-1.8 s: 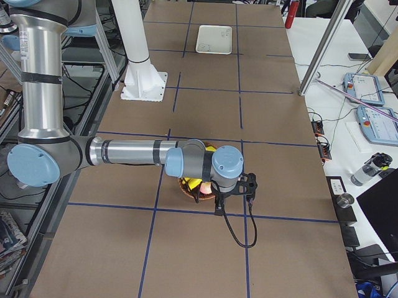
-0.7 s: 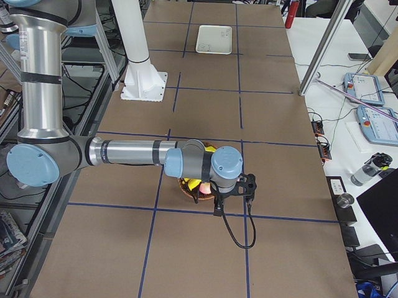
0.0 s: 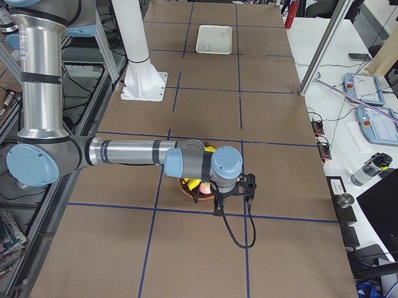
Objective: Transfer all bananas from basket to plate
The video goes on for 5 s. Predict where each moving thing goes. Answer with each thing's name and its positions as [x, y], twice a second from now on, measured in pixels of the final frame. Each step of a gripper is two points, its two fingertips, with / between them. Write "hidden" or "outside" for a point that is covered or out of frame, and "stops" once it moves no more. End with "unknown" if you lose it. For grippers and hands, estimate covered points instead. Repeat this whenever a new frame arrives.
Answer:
robot's right gripper: [220, 187]/[218, 209] [220, 187]/[218, 209] [220, 186]/[218, 209] [221, 185]/[219, 208] [224, 179]/[223, 201] [228, 163]/[230, 184] [222, 146]/[227, 165] [208, 141]/[213, 157] [199, 143]/[204, 159] [197, 146]/[201, 159] [193, 153]/[198, 165]

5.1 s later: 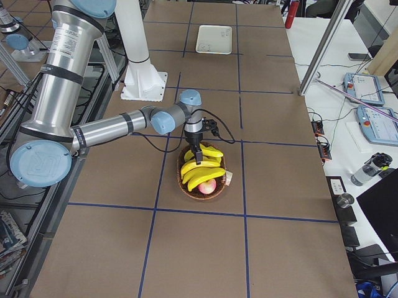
yellow banana: [199, 165] [199, 165] [199, 165] [199, 165] [198, 165] [204, 149] [214, 110] [212, 89] [206, 73] [203, 60] [203, 56]
robot's left gripper: outside/[219, 3] outside/[219, 3] [221, 0]/[219, 3] [222, 0]/[219, 3] [222, 0]/[219, 3] outside/[220, 2] outside/[225, 1] [230, 5]/[230, 6] [232, 25]/[234, 24] [229, 38]/[234, 34] [217, 48]/[223, 42]
robot's right gripper: [193, 154]/[198, 165] [193, 159]/[198, 170] [194, 160]/[198, 170] [194, 161]/[197, 168] [193, 162]/[195, 168] [199, 143]/[201, 149] [210, 105]/[212, 113] [206, 74]/[207, 81] [201, 60]/[200, 67] [197, 55]/[197, 62] [196, 50]/[196, 57]

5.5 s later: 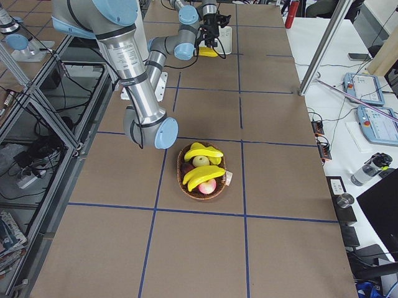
yellow banana: [203, 52] [203, 52] [203, 52] [204, 52] [206, 52] [211, 47] [216, 40] [215, 34] [215, 29] stops
robot's left gripper: [208, 55]/[213, 50] [203, 58]/[208, 53] [203, 59]/[206, 57] [204, 59]/[206, 57] [207, 59]/[209, 58] [215, 56]/[217, 56] [218, 43]/[219, 44] [216, 34]/[217, 36] stops
robot's right gripper: [197, 48]/[197, 55] [197, 48]/[198, 55] [197, 48]/[198, 55] [197, 46]/[198, 56] [194, 39]/[196, 55] [194, 39]/[195, 55] [200, 51]/[199, 66] [205, 60]/[203, 74] stops

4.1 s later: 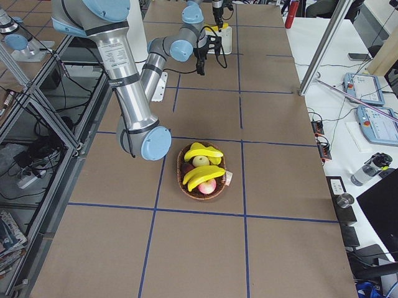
robot's left gripper: [217, 33]/[218, 35] [217, 32]/[217, 35] [217, 33]/[218, 35] [219, 26]/[221, 33] [221, 23]/[223, 29] [223, 23]/[225, 28] stops
robot's right gripper: [205, 60]/[203, 75] [205, 61]/[203, 75] [205, 61]/[202, 75] [205, 61]/[203, 75] [206, 72]/[205, 85] [201, 101]/[200, 114] [201, 116]/[200, 129] [204, 127]/[201, 140] [200, 138]/[198, 151] [199, 143]/[197, 155] [199, 144]/[197, 157]

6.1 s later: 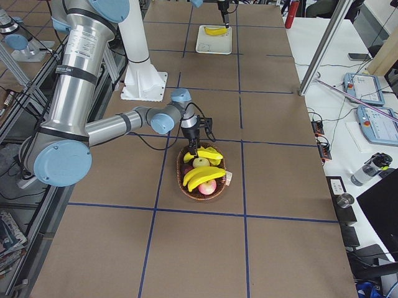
yellow banana: [202, 155] [203, 155] [204, 155] [200, 143] [201, 116] [207, 84] [204, 73] [201, 63] [199, 57] stops
robot's left gripper: [223, 26]/[225, 31] [223, 25]/[225, 30] [223, 25]/[225, 30] [223, 25]/[225, 30] [224, 26]/[226, 31] [222, 38]/[226, 41] [224, 46]/[229, 45] [218, 52]/[224, 48] [208, 58]/[213, 53] [202, 63]/[206, 59] [203, 63]/[205, 61]
robot's right gripper: [199, 149]/[197, 158] [200, 151]/[199, 159] [202, 152]/[201, 157] [198, 140]/[197, 145] [203, 111]/[204, 116] [206, 80]/[207, 86] [198, 64]/[197, 69] [195, 57]/[195, 63] [196, 54]/[196, 60] stops

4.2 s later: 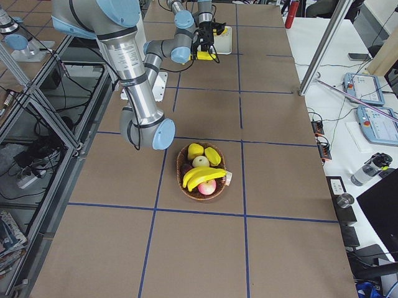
yellow banana: [199, 56] [199, 56] [199, 55] [201, 56] [210, 53] [214, 42] [215, 37] stops
robot's left gripper: [204, 61]/[209, 57] [202, 63]/[205, 60] [203, 62]/[205, 60] [206, 63]/[208, 62] [217, 56]/[219, 56] [219, 44]/[220, 46] [217, 38]/[219, 41] [219, 35]/[220, 38] [220, 34]/[221, 37] [219, 31]/[222, 38] [218, 29]/[222, 37]
robot's right gripper: [196, 53]/[196, 59] [196, 52]/[196, 58] [196, 50]/[196, 59] [194, 42]/[194, 58] [193, 45]/[192, 60] [197, 53]/[195, 67] [200, 59]/[197, 73] [200, 61]/[198, 74] [200, 61]/[197, 75] [201, 63]/[198, 77] [202, 77]/[200, 90]

